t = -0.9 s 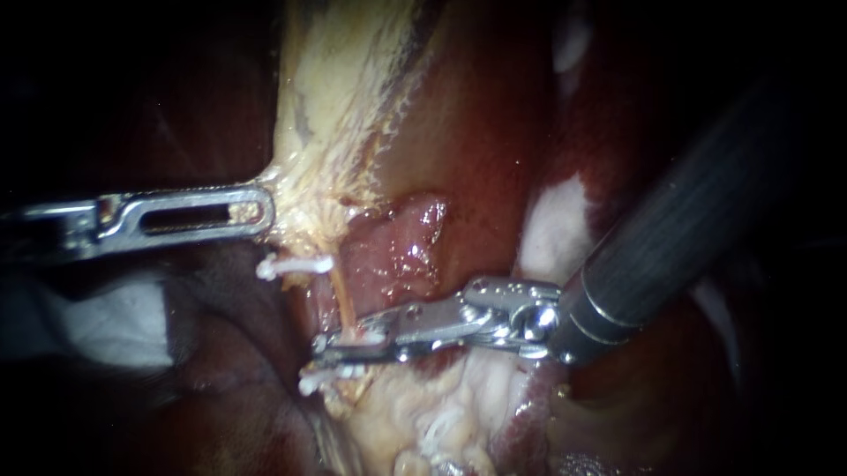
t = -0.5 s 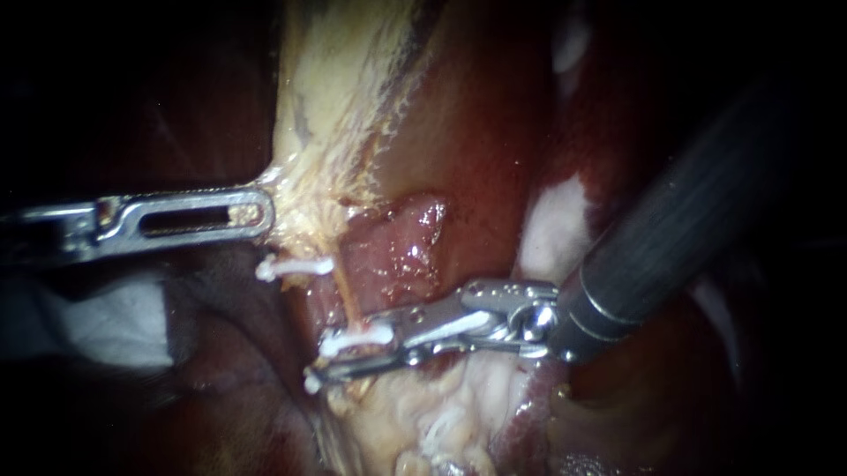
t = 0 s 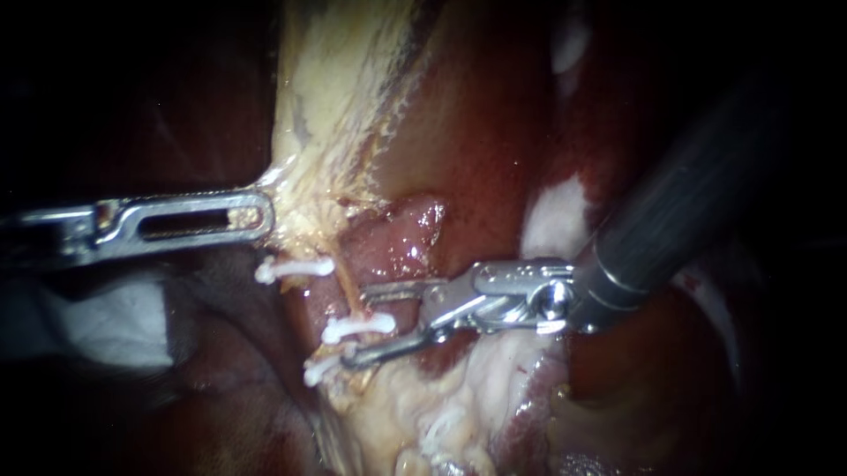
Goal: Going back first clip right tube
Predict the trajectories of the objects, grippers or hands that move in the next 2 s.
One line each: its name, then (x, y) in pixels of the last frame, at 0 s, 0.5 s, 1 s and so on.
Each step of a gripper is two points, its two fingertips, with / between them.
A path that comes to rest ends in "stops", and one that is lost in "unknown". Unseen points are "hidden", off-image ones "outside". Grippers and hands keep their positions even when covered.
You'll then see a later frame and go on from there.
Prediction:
white plastic clip: (359, 327) (358, 326) (358, 325) (369, 324) (389, 323)
yellowish gallbladder with tubes: (337, 130) (336, 129) (336, 129) (347, 128) (371, 128)
left gripper: (273, 214)/(267, 218) (272, 214)/(267, 218) (272, 213)/(266, 217) (291, 218)/(286, 222) (339, 222)/(333, 227)
right gripper: (363, 295)/(345, 361) (406, 290)/(404, 360) (484, 259)/(486, 335) (516, 247)/(521, 326) (518, 247)/(524, 327)

